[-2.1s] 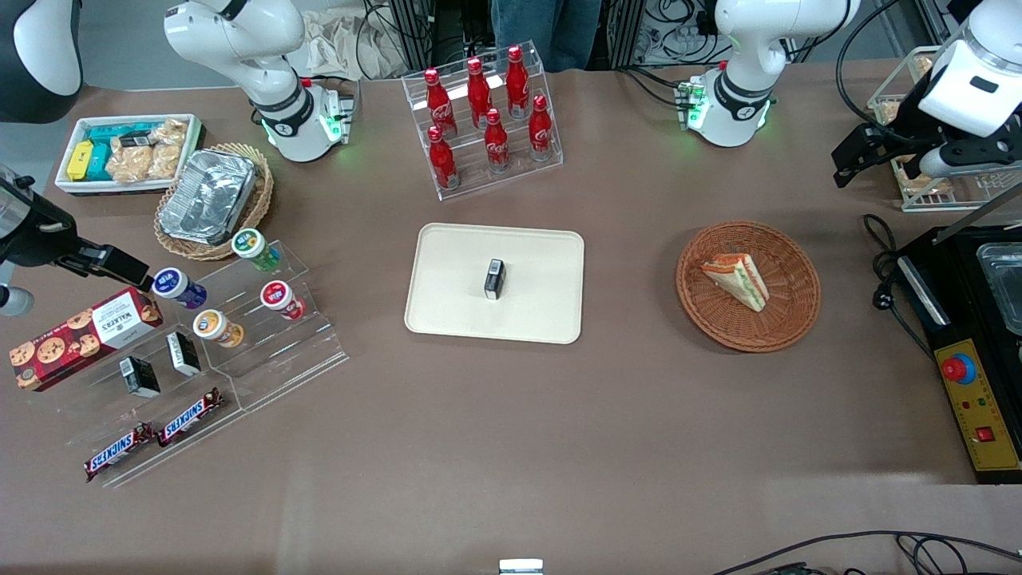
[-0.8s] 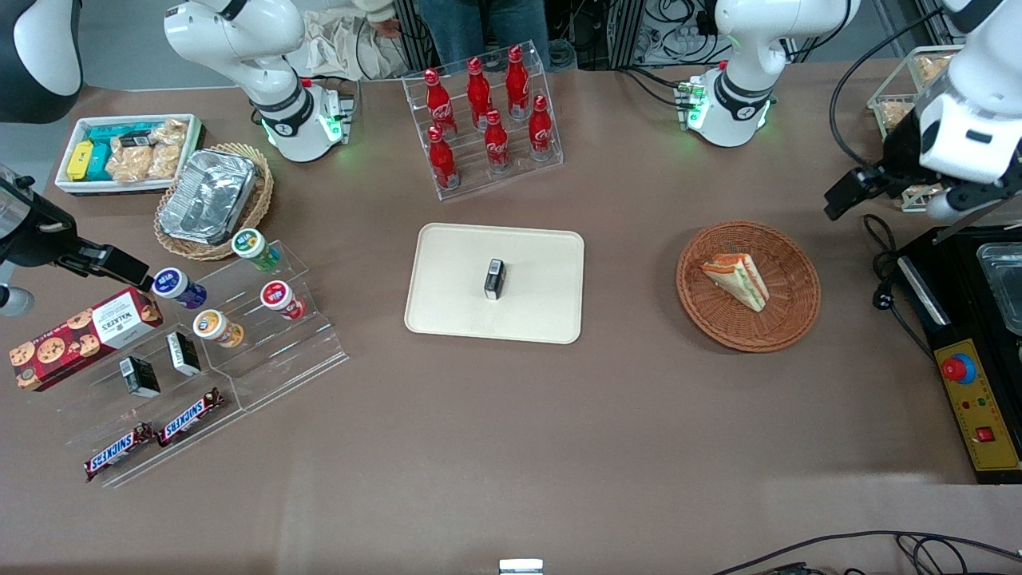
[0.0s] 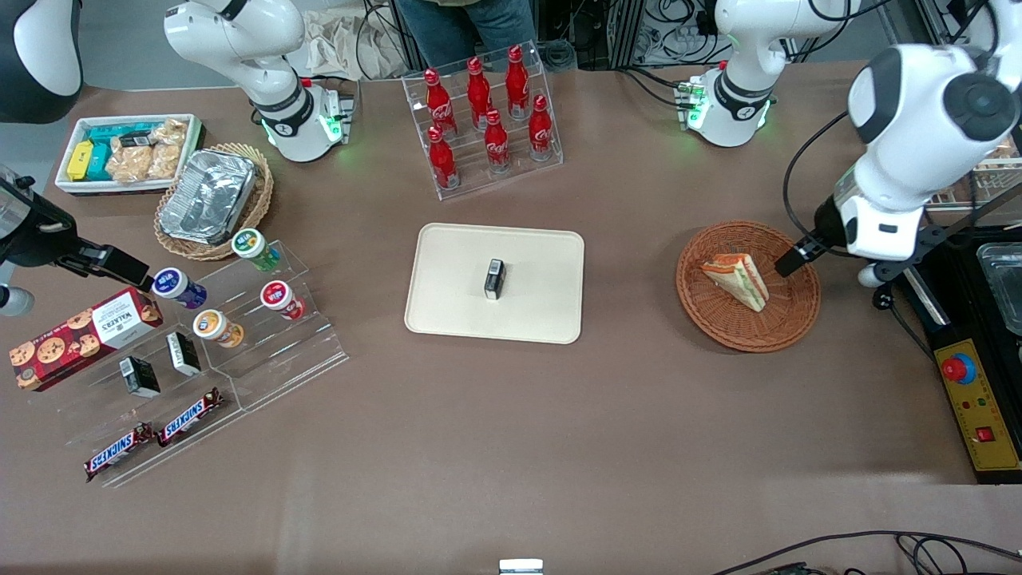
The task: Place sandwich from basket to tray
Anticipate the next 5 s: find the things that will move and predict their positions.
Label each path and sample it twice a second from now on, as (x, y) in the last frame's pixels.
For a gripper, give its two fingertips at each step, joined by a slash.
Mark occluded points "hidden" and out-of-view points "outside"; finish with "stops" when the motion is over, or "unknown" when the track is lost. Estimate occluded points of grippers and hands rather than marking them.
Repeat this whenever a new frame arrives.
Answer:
wrapped triangular sandwich: (738, 280) (738, 280) (738, 280) (738, 280) (738, 280) (738, 281) (747, 269) (752, 258) (742, 254) (694, 250) (638, 261)
gripper: (784, 272)/(822, 245) (750, 279)/(781, 250) (734, 279)/(762, 252) (731, 285)/(757, 258) (731, 284)/(747, 267) (735, 280)/(742, 273) (739, 280)/(743, 276) (762, 243)/(768, 238) (746, 234)/(753, 232) (683, 224)/(692, 223) (624, 240)/(633, 239)

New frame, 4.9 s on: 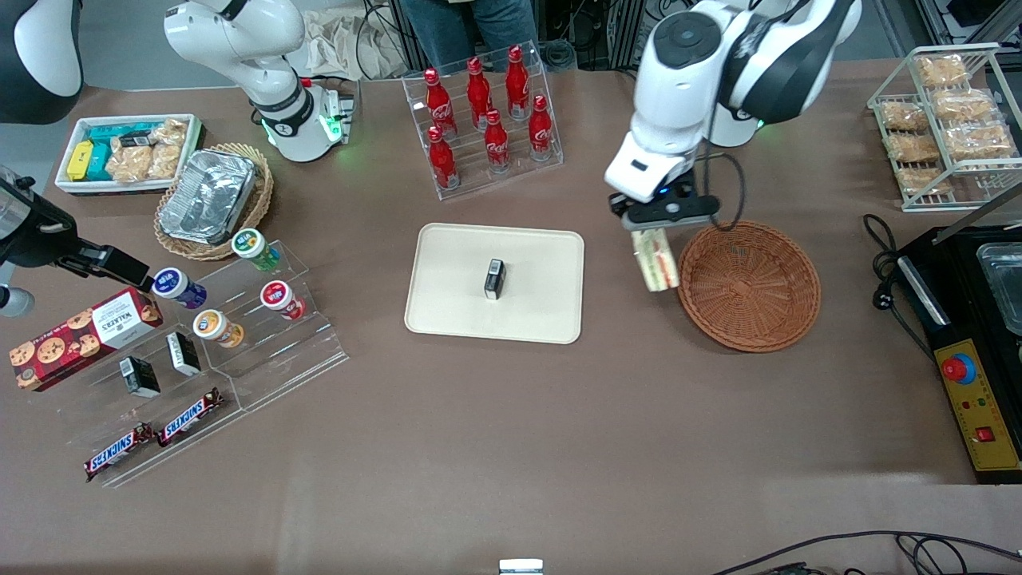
wrapped triangular sandwich: (653, 256) (599, 273) (568, 290) (561, 294) stops
gripper: (641, 233)/(649, 232) (587, 252)/(594, 252) (557, 270)/(564, 270) (551, 283)/(558, 284) (551, 283)/(558, 284) (551, 281)/(558, 282) (549, 281)/(560, 283) (532, 279)/(571, 284) (534, 268)/(582, 272) (616, 264)/(672, 269) (708, 240)/(772, 248)

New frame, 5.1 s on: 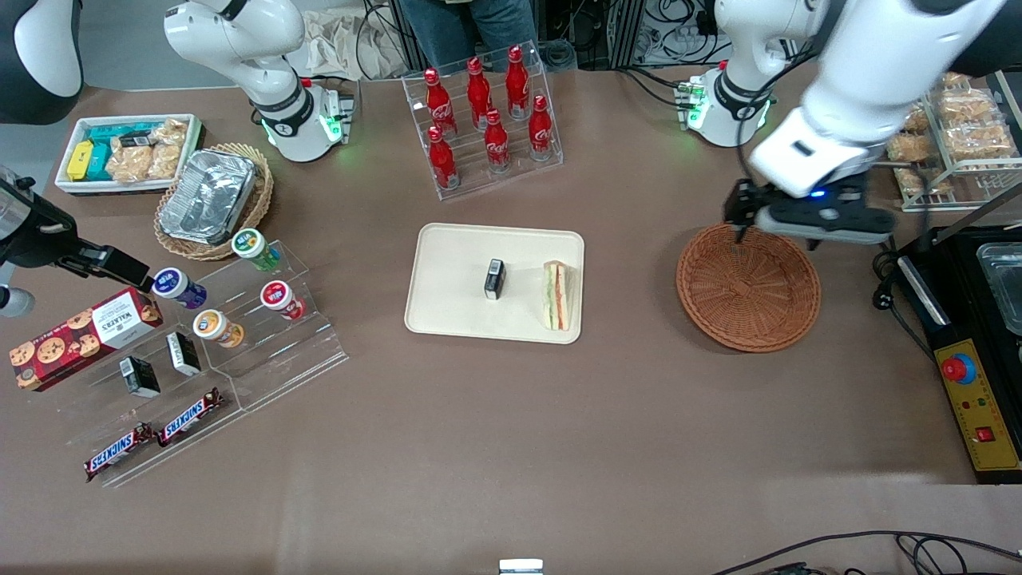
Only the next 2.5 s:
gripper: (738, 238)/(804, 246) (814, 199)/(884, 202) (827, 192)/(893, 194) (804, 236)/(867, 238) (800, 237)/(862, 240) (797, 218)/(857, 220)

